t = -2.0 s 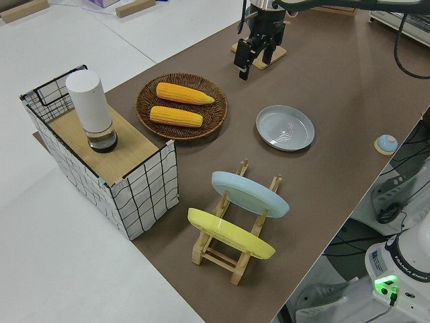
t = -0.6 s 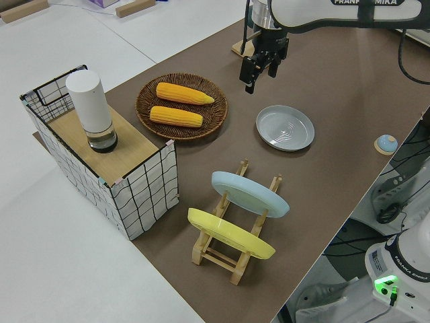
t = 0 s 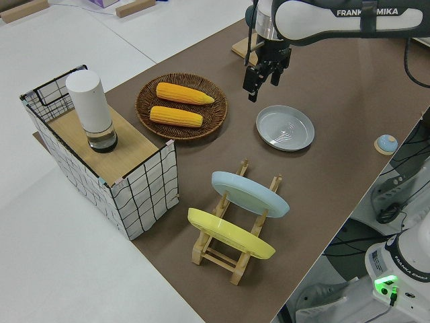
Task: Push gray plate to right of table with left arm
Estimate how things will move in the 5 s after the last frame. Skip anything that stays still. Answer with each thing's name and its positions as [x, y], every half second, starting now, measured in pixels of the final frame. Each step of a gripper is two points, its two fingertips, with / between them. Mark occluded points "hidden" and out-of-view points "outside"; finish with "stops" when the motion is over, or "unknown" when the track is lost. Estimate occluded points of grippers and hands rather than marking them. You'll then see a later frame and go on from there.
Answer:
black robot gripper: [253, 100]/[274, 84] [253, 101]/[275, 85] [254, 102]/[276, 86] [255, 105]/[276, 89] [256, 115]/[276, 98] [256, 125]/[276, 108] [257, 137]/[277, 120] [258, 149]/[277, 132] [260, 151]/[276, 137] [263, 149]/[272, 140] [265, 147]/[269, 143]

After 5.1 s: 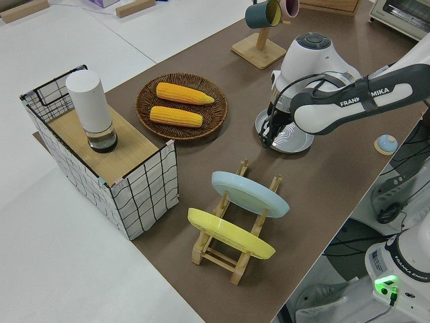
gray plate: [284, 130] [294, 122] [311, 109] [330, 95] [349, 81] [358, 73] [360, 69] stops
black robot gripper: [266, 146]/[268, 143] [277, 137]/[279, 135] [298, 124]/[300, 122] [321, 109]/[323, 107] [344, 95]/[346, 93] [353, 87]/[355, 85] [356, 84]/[358, 82] [358, 81]/[360, 79] [357, 79]/[362, 76] [357, 78]/[364, 72] [344, 53]/[353, 45]

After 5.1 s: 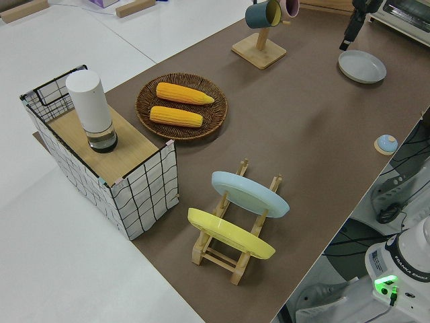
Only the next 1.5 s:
black robot gripper: [343, 49]/[351, 41] [315, 42]/[328, 32] [285, 41]/[305, 30] [265, 46]/[289, 36]

